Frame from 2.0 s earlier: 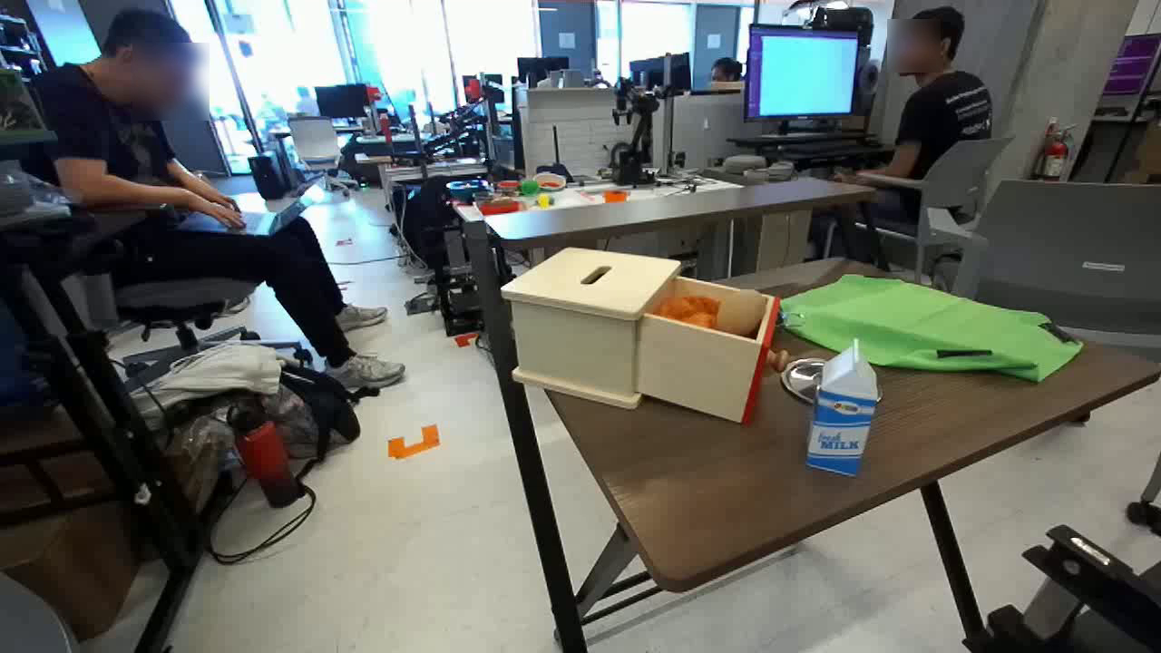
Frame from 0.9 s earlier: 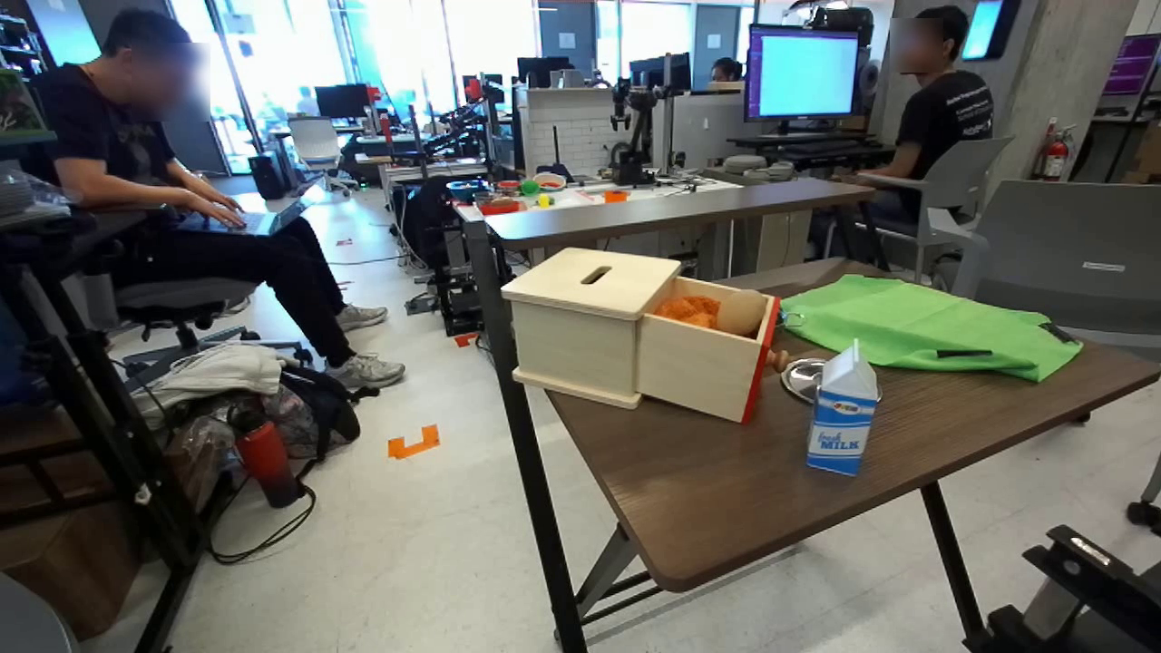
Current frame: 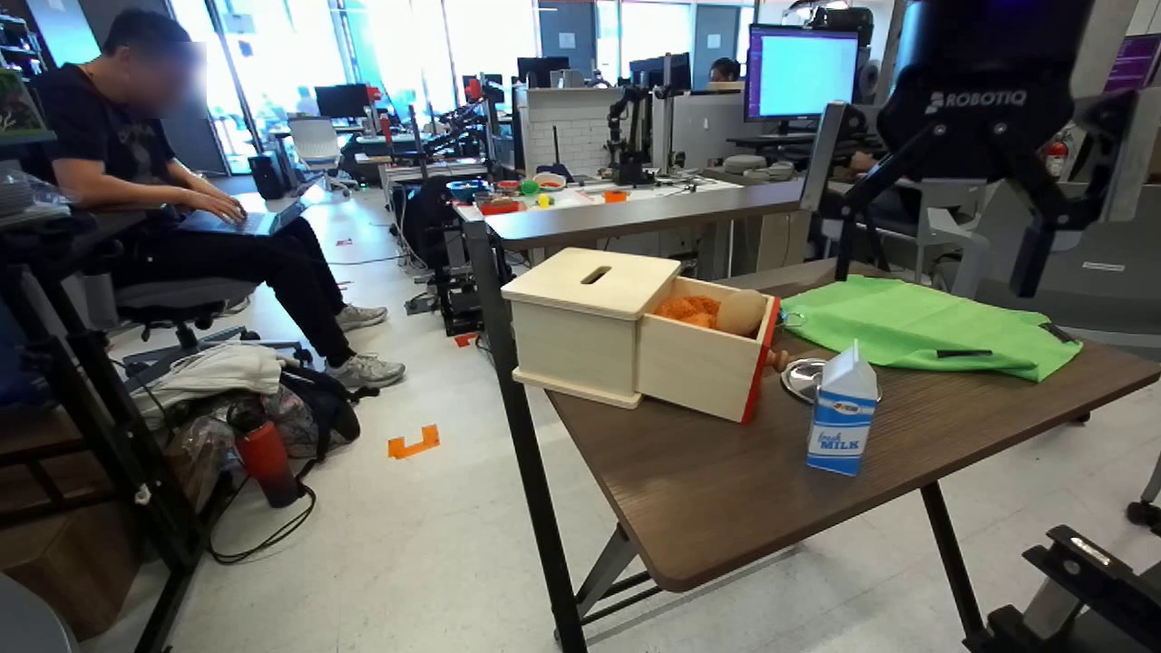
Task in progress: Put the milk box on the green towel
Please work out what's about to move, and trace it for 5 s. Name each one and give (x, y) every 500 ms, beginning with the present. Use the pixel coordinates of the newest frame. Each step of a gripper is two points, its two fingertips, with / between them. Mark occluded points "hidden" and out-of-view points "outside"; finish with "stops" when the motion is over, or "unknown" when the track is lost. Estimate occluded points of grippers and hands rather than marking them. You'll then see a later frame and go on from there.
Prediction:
blue and white milk carton: (842, 415) (842, 415) (842, 415) (842, 415) (842, 415) (842, 415) (847, 414) (837, 409) (854, 278) (858, 255) (862, 232)
gripper: (1010, 294)/(846, 279) (959, 332)/(819, 319) (936, 343)/(809, 332) (914, 357)/(791, 348) (910, 376)/(786, 368) (897, 405)/(807, 400) (880, 409)/(822, 406) (875, 407)/(811, 406) (901, 263)/(831, 262) (911, 175)/(850, 171) (909, 171)/(858, 168)

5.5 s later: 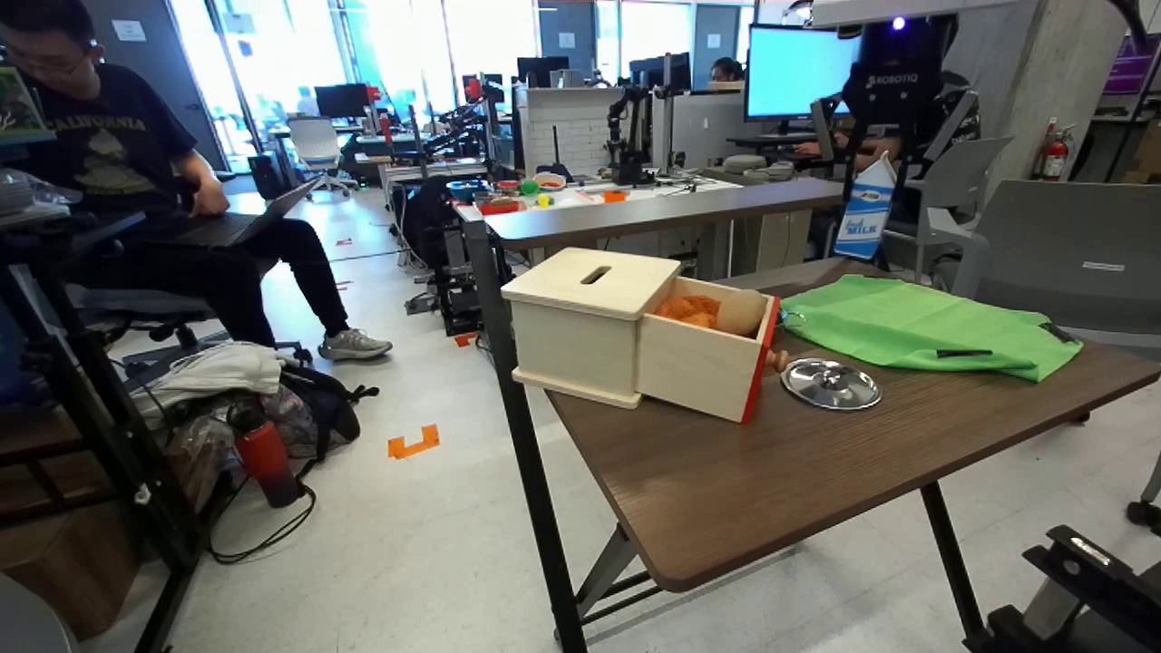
blue and white milk carton: (865, 210) (883, 219) (899, 227) (904, 239) (902, 252) (903, 271) (905, 283) stops
gripper: (894, 202)/(850, 201) (906, 212)/(865, 212) (926, 220)/(887, 220) (930, 227)/(892, 227) (925, 243)/(888, 244) (924, 272)/(887, 273) (925, 276)/(887, 276) (946, 266)/(870, 268) (955, 233)/(876, 241) (936, 159)/(849, 173) (925, 73)/(816, 75)

